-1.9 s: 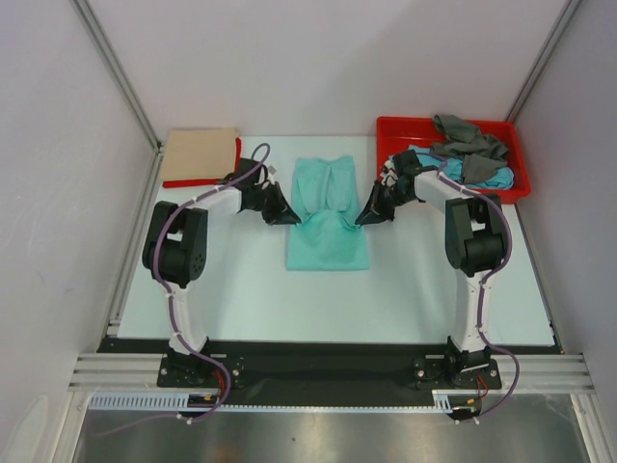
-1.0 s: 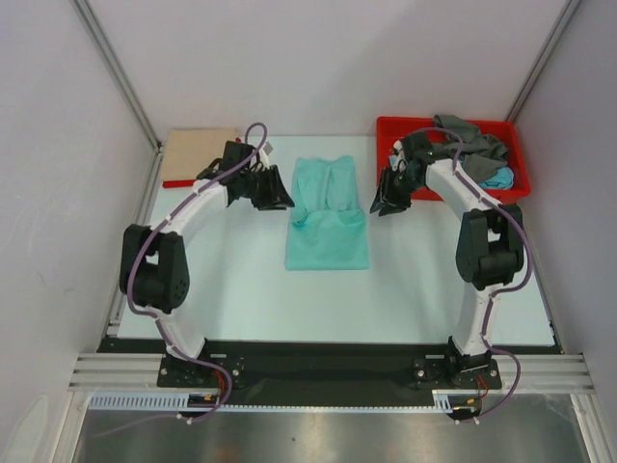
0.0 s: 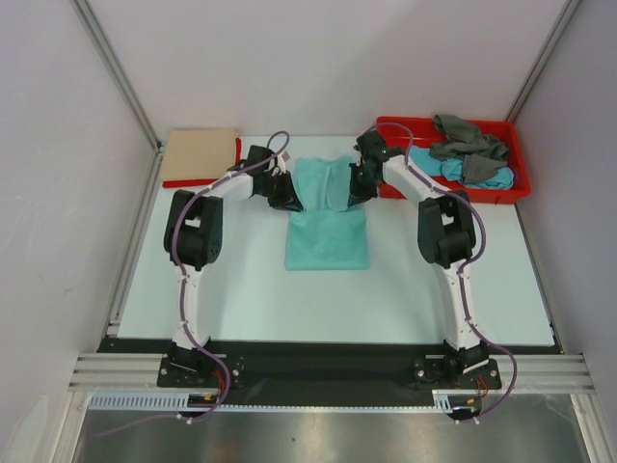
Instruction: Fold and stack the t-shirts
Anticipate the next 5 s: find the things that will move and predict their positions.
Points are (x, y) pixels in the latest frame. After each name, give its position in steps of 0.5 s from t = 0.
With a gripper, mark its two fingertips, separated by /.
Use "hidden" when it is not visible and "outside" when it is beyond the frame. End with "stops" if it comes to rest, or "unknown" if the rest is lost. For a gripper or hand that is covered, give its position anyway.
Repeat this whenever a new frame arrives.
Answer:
mint green t-shirt: (327, 215) (327, 215) (327, 215) (327, 215) (326, 215) (328, 215) (328, 215) (328, 215) (327, 215) (326, 226) (325, 253)
robot's left gripper: (301, 209)/(303, 209) (302, 194)/(306, 193) (308, 249)/(308, 249) (300, 265)/(300, 265) (297, 271)/(297, 271) (288, 276)/(295, 273) (278, 273)/(289, 267) (282, 273)/(292, 265) (291, 270)/(291, 269) (287, 278)/(287, 278) (282, 313)/(282, 313)
robot's right gripper: (351, 204)/(351, 204) (361, 205)/(362, 205) (342, 247)/(342, 247) (315, 268)/(315, 268) (347, 274)/(347, 274) (380, 271)/(383, 273) (365, 264)/(373, 270) (362, 263)/(370, 270) (363, 265)/(368, 269) (364, 274)/(364, 274) (375, 304)/(375, 304)

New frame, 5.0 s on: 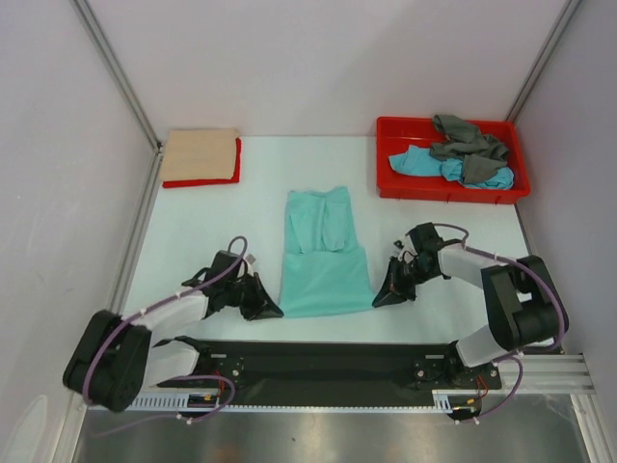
mint green t-shirt: (325, 255) (323, 234) (322, 223) (323, 218) (324, 213) (323, 211) stops
robot's left gripper: (281, 313)/(281, 313) (283, 247)/(283, 247) (285, 205)/(285, 205) (287, 192)/(287, 192) (285, 191)/(285, 191) (274, 179)/(282, 174) (306, 196)/(311, 193) (312, 197)/(315, 195) (306, 181)/(308, 178) (301, 178)/(308, 174) (282, 184)/(295, 181)
robot's right gripper: (375, 304)/(375, 304) (364, 237)/(364, 237) (356, 202)/(356, 202) (354, 187)/(354, 187) (353, 183)/(353, 183) (359, 163)/(365, 168) (341, 187)/(341, 187) (334, 180)/(334, 180) (342, 164)/(342, 164) (334, 179)/(341, 183) (350, 184)/(364, 187)

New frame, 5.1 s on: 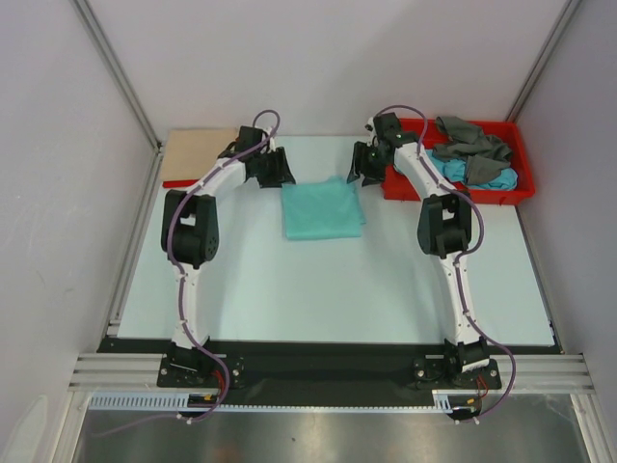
mint green t-shirt: (323, 208) (323, 208) (323, 208) (323, 208) (321, 204) (320, 198) (318, 196) (316, 195) stops
robot's left gripper: (283, 185)/(295, 182) (279, 190)/(291, 186) (284, 190)/(294, 186) (290, 188)/(290, 188) (287, 176)/(287, 176) (289, 167)/(289, 167) (287, 167)/(287, 167) (271, 164)/(280, 160) (298, 185)/(301, 184) (296, 215)/(297, 214) (287, 228)/(288, 227)
robot's right gripper: (350, 182)/(363, 185) (345, 183)/(358, 185) (345, 179)/(355, 180) (348, 178)/(348, 178) (349, 170)/(349, 170) (348, 162)/(348, 162) (348, 165)/(348, 165) (353, 156)/(356, 158) (340, 171)/(341, 171) (310, 220)/(310, 220) (336, 230)/(336, 230)

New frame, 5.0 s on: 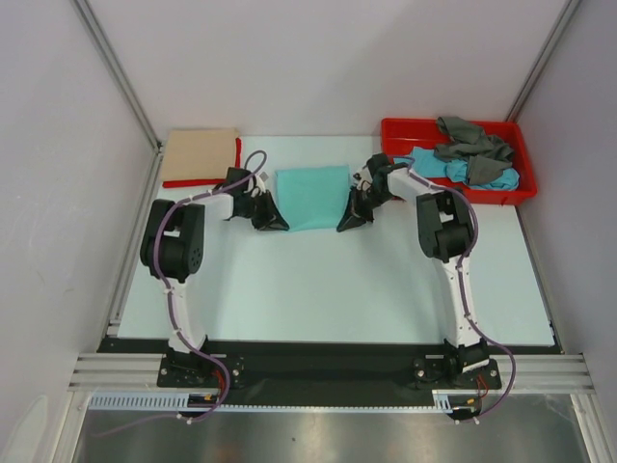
mint green t-shirt: (312, 198) (314, 198) (314, 198) (314, 198) (314, 198) (318, 190) (319, 187) (318, 187) (317, 187) (302, 181) (273, 171)
robot's left gripper: (287, 227)/(288, 227) (271, 215)/(278, 212) (241, 230)/(260, 222) (207, 242)/(230, 226) (202, 259)/(221, 234) (234, 250)/(247, 224) (277, 208)/(285, 184) (286, 202)/(295, 177) (290, 192)/(298, 173) (290, 183)/(290, 183) (269, 154)/(269, 154)
robot's right gripper: (339, 230)/(339, 230) (346, 226)/(352, 226) (317, 246)/(331, 234) (301, 252)/(310, 226) (302, 224)/(304, 214) (307, 217)/(308, 216) (310, 207)/(310, 207) (311, 198)/(311, 198) (311, 197)/(311, 197) (306, 209)/(324, 190) (343, 235)/(369, 218)

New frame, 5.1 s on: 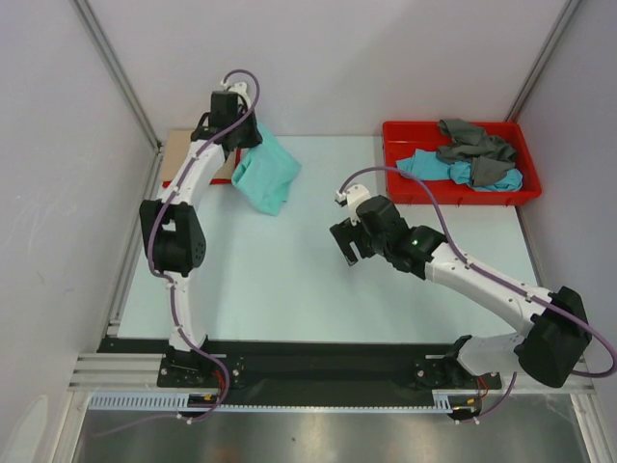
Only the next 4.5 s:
mint green t-shirt: (265, 168) (242, 137) (236, 136) (224, 141) (211, 146) (207, 148) (202, 151) stops
robot's left gripper: (261, 139)/(261, 139) (231, 99)/(231, 99) (226, 107)/(226, 107) (203, 107)/(203, 107) (195, 119)/(195, 119) (178, 130)/(178, 130) (172, 134)/(173, 134) (162, 150)/(180, 140) (196, 161)/(225, 151) (260, 267)/(281, 264)
robot's right gripper: (344, 247)/(370, 230) (340, 247)/(365, 230) (333, 244)/(358, 228) (322, 237)/(346, 221) (310, 232)/(334, 216) (302, 228)/(325, 213) (310, 225)/(335, 213) (316, 230)/(342, 219) (357, 246)/(385, 246) (382, 285)/(401, 301)

